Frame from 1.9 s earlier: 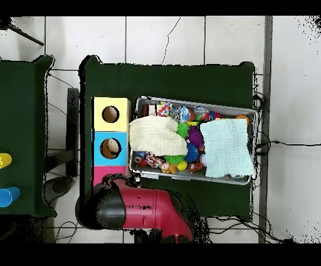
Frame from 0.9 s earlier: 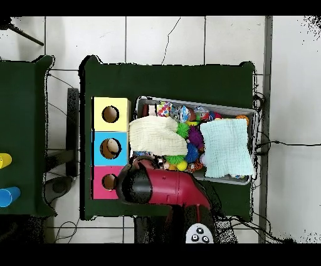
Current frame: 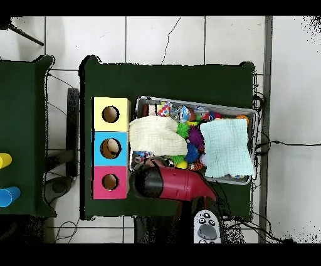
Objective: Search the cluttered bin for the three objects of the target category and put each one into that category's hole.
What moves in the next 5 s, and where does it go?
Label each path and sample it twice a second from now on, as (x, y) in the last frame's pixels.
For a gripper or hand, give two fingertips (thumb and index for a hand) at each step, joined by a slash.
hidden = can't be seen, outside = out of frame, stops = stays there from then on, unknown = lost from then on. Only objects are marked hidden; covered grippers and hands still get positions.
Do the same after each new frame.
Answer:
gripper: (157, 159)/(167, 159) (164, 158)/(174, 157) (167, 155)/(177, 155) (169, 159)/(178, 159) (170, 158)/(179, 158) (165, 158)/(174, 159) (160, 162)/(170, 163) (159, 167)/(169, 167) (161, 169)/(170, 169) (162, 169)/(171, 169) (170, 169)/(170, 169)

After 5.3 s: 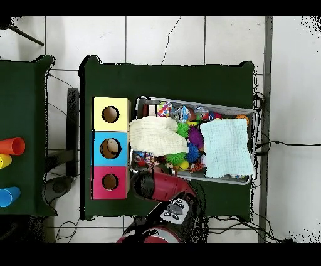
small brown plush monkey: (172, 167) (172, 163) (172, 156) (168, 151) (155, 154) (138, 164) (119, 175) (110, 184) (112, 193) (111, 200) (110, 206)
gripper: (170, 169)/(171, 169) (169, 167)/(170, 167) (170, 158)/(171, 158) (168, 151)/(168, 151) (155, 156)/(155, 156) (135, 165)/(135, 165) (117, 176)/(117, 176) (107, 185)/(108, 185) (109, 194)/(109, 195) (108, 201)/(109, 201) (106, 207)/(107, 207)

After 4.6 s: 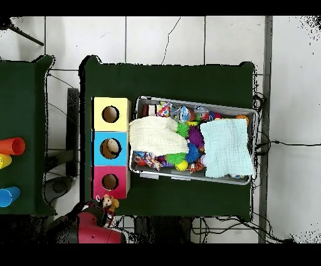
small brown plush monkey: (110, 203) (109, 206) (109, 202) (107, 202) (105, 202) (104, 201) (103, 201) (103, 201) (104, 201) (106, 201) (108, 201)
gripper: (107, 204)/(108, 205) (107, 207)/(107, 207) (107, 202)/(107, 202) (105, 202)/(105, 202) (102, 203)/(103, 203) (101, 202)/(102, 202) (101, 201)/(102, 201) (101, 201)/(102, 201) (102, 201)/(102, 201) (103, 202)/(104, 202) (106, 201)/(107, 201)

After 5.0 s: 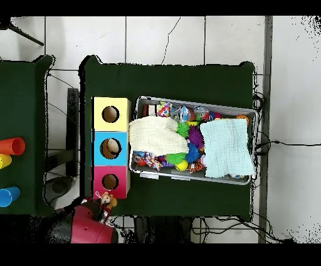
small brown plush monkey: (108, 201) (108, 199) (104, 189) (104, 176) (105, 171) (106, 173) (105, 176) (105, 179) (107, 179) (111, 181) (110, 180)
magenta plastic bowl: hidden hidden hidden hidden hidden hidden hidden hidden (5, 67) (3, 97) (3, 96)
gripper: (106, 201)/(106, 201) (106, 200)/(106, 200) (101, 189)/(102, 189) (99, 176)/(99, 176) (103, 170)/(103, 170) (104, 172)/(105, 172) (101, 178)/(102, 178) (103, 180)/(103, 180) (105, 181)/(105, 181) (105, 179)/(114, 184) (106, 179)/(115, 184)

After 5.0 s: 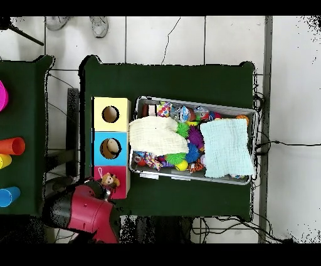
human hand: outside outside outside outside outside outside outside outside (30, 21)/(39, 24) outside (0, 121)/(3, 129)
gripper: (106, 179)/(115, 184) (99, 176)/(109, 181) (95, 172)/(105, 178) (107, 180)/(107, 180) (110, 184)/(110, 184) (109, 187)/(109, 187) (110, 186)/(110, 186) (115, 178)/(115, 178) (117, 176)/(117, 176) (106, 189)/(106, 189) (110, 180)/(110, 180)

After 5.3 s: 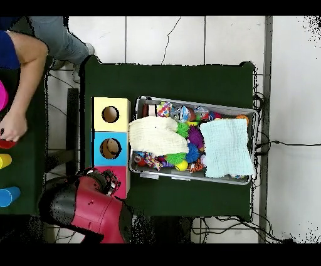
magenta plastic bowl: (3, 96) (3, 96) (3, 96) (3, 96) (3, 96) hidden (2, 115) (4, 122) stops
human hand: (1, 134)/(5, 141) outside outside outside outside outside (2, 125)/(6, 134) outside outside outside outside
gripper: (113, 173)/(113, 173) (122, 159)/(122, 159) (144, 147)/(144, 147) (159, 140)/(159, 140) (169, 137)/(169, 137) (179, 139)/(179, 139) (184, 143)/(184, 143) (185, 147)/(185, 147) (183, 152)/(183, 152) (177, 156)/(186, 160) (177, 162)/(186, 165)

